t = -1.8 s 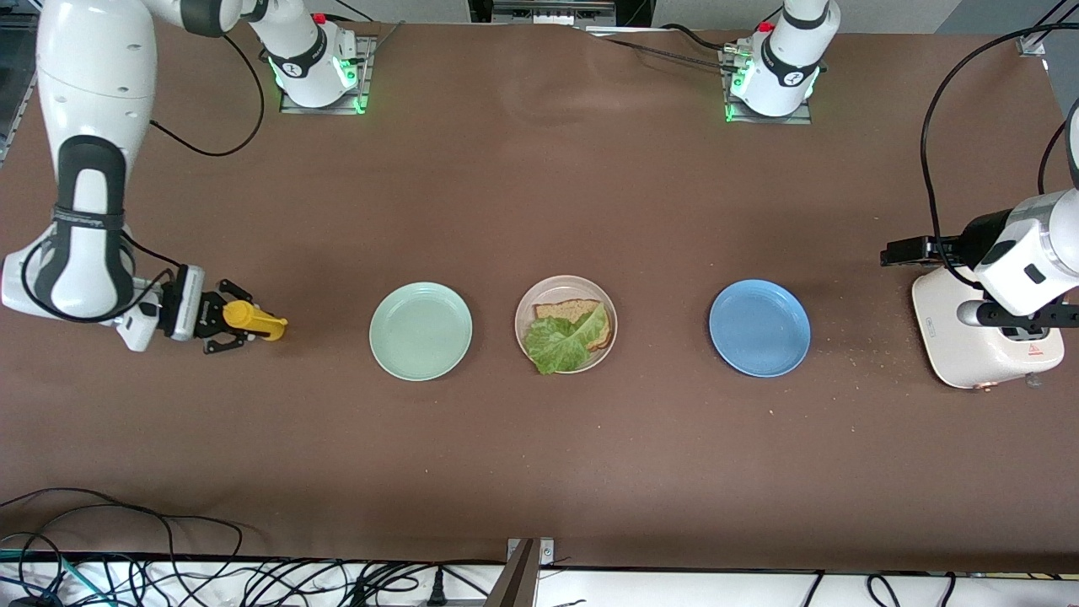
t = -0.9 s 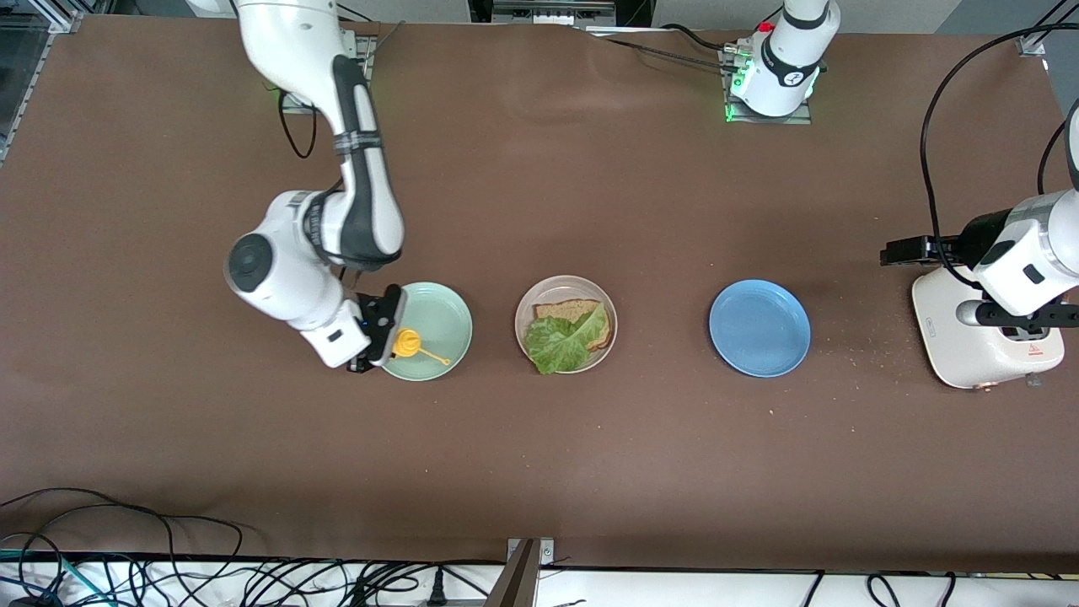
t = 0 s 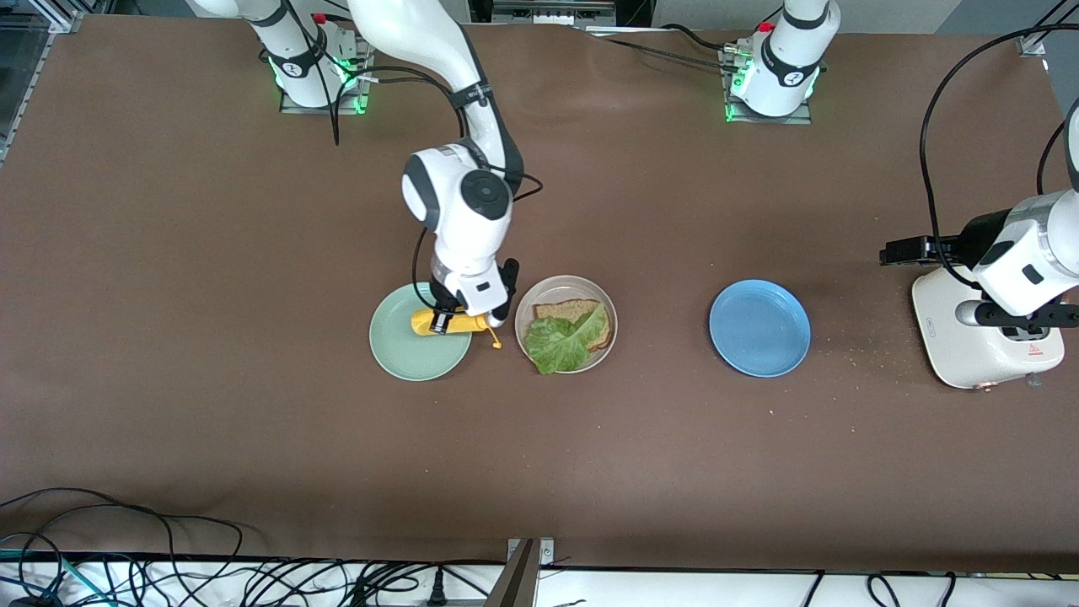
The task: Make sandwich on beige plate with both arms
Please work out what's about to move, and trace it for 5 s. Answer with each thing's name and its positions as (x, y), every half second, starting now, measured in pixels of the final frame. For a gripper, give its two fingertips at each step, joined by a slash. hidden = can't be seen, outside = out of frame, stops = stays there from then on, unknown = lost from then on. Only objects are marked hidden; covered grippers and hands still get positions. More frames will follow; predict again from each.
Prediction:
yellow mustard squeeze bottle: (452, 322) (467, 318) (474, 314) (468, 318) (429, 327) (342, 338) (278, 346) (237, 330) (244, 330) (253, 330) (253, 328)
robot's left gripper: (883, 257)/(941, 259) (883, 257)/(941, 259) (883, 256)/(941, 258) (883, 255)/(941, 257) (901, 254)/(963, 254) (966, 239)/(1032, 243) (1041, 239)/outside (1057, 257)/outside (1053, 266)/outside (1050, 274)/outside (1038, 280)/outside
robot's right gripper: (436, 329)/(438, 321) (447, 325)/(448, 317) (453, 322)/(453, 315) (451, 325)/(452, 318) (414, 335)/(416, 326) (347, 346)/(351, 336) (280, 346)/(283, 336) (253, 334)/(255, 325) (261, 335)/(263, 325) (271, 337)/(272, 328) (269, 343)/(271, 324)

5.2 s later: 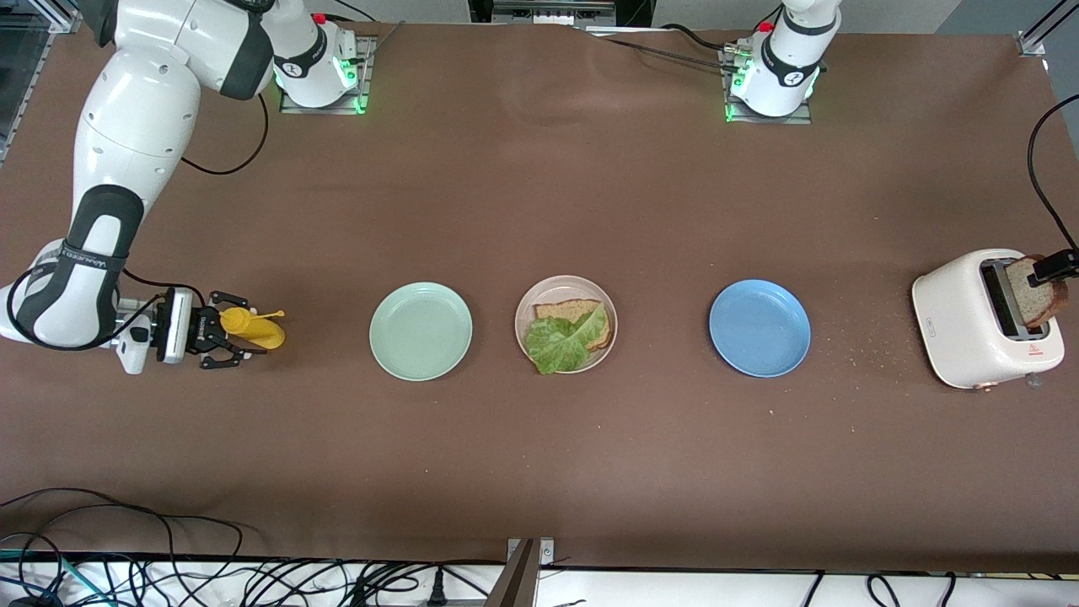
slice of bread with brown crust: (1033, 290) (1040, 288) (1029, 275) (981, 265) (848, 267) (727, 280) (644, 299) (614, 318) (590, 325) (569, 333) (567, 339)
robot's left gripper: (1033, 282)/outside (1049, 273)/(1058, 272) (1062, 254)/(1066, 254) (1023, 246)/(1028, 247) (864, 257)/(867, 258) (745, 269)/(746, 270) (667, 290)/(668, 291) (633, 312)/(635, 313) (610, 317)/(611, 317) (590, 320)/(592, 321) (588, 326)/(589, 327)
robot's right gripper: (265, 349)/(269, 318) (214, 351)/(225, 307) (135, 351)/(152, 306) (86, 337)/(112, 301) (89, 317)/(134, 298) (121, 301)/(173, 297) (148, 287)/(207, 297) (139, 285)/(204, 293) (110, 280)/(173, 286) (112, 267)/(174, 272) (93, 272)/(160, 273)

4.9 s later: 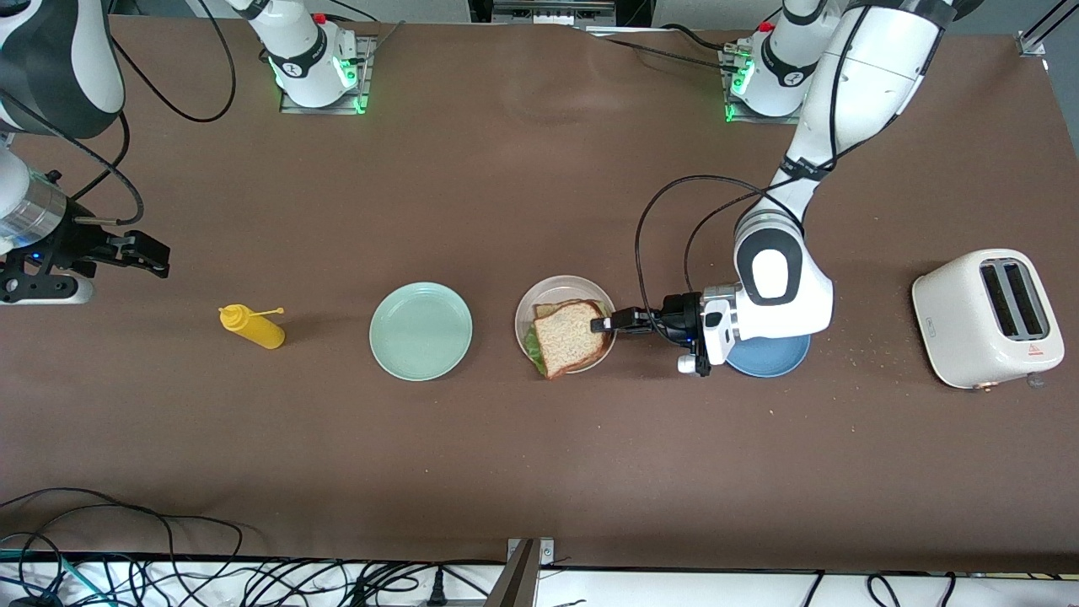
robot's left gripper: (591, 326)/(592, 326) (581, 324)/(583, 325) (586, 321)/(591, 326) (595, 320)/(610, 336) (609, 325)/(625, 341) (651, 323)/(677, 330) (702, 297)/(742, 300) (772, 287)/(819, 289) (797, 264)/(849, 265) (853, 244)/(909, 240) (876, 246)/(935, 241)
robot's right gripper: (95, 272)/(162, 273) (95, 269)/(159, 273) (112, 271)/(172, 275) (117, 271)/(177, 274) (121, 272)/(181, 274) (127, 272)/(187, 274) (97, 267)/(156, 273) (83, 265)/(142, 273) stops

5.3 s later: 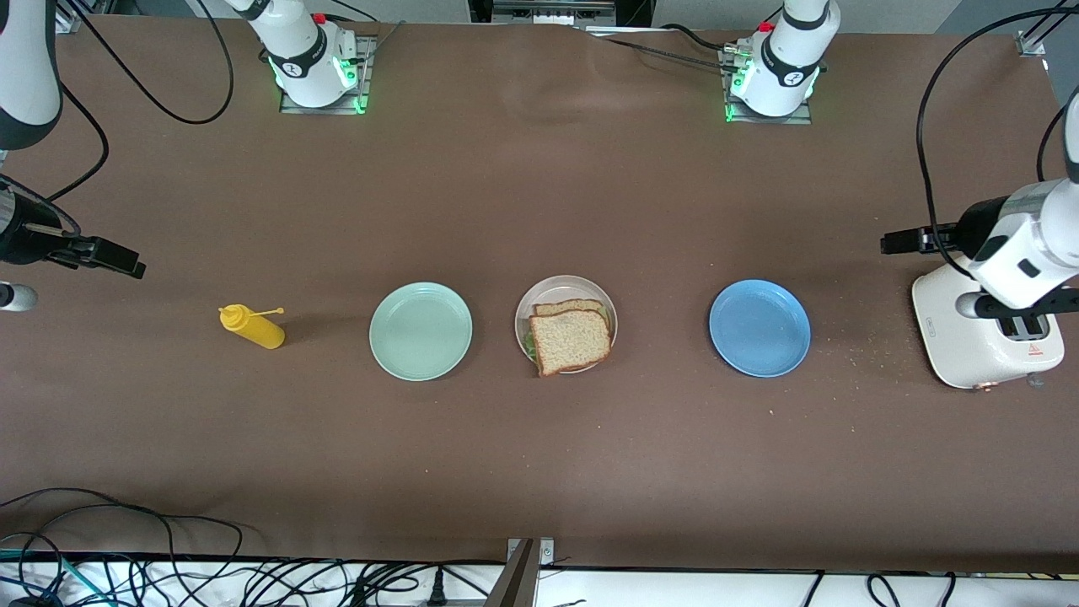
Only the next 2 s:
robot's left gripper: (884, 244)/(944, 240) (900, 242)/(960, 241) (881, 242)/(941, 244) (840, 234)/(900, 240) (854, 229)/(915, 239)

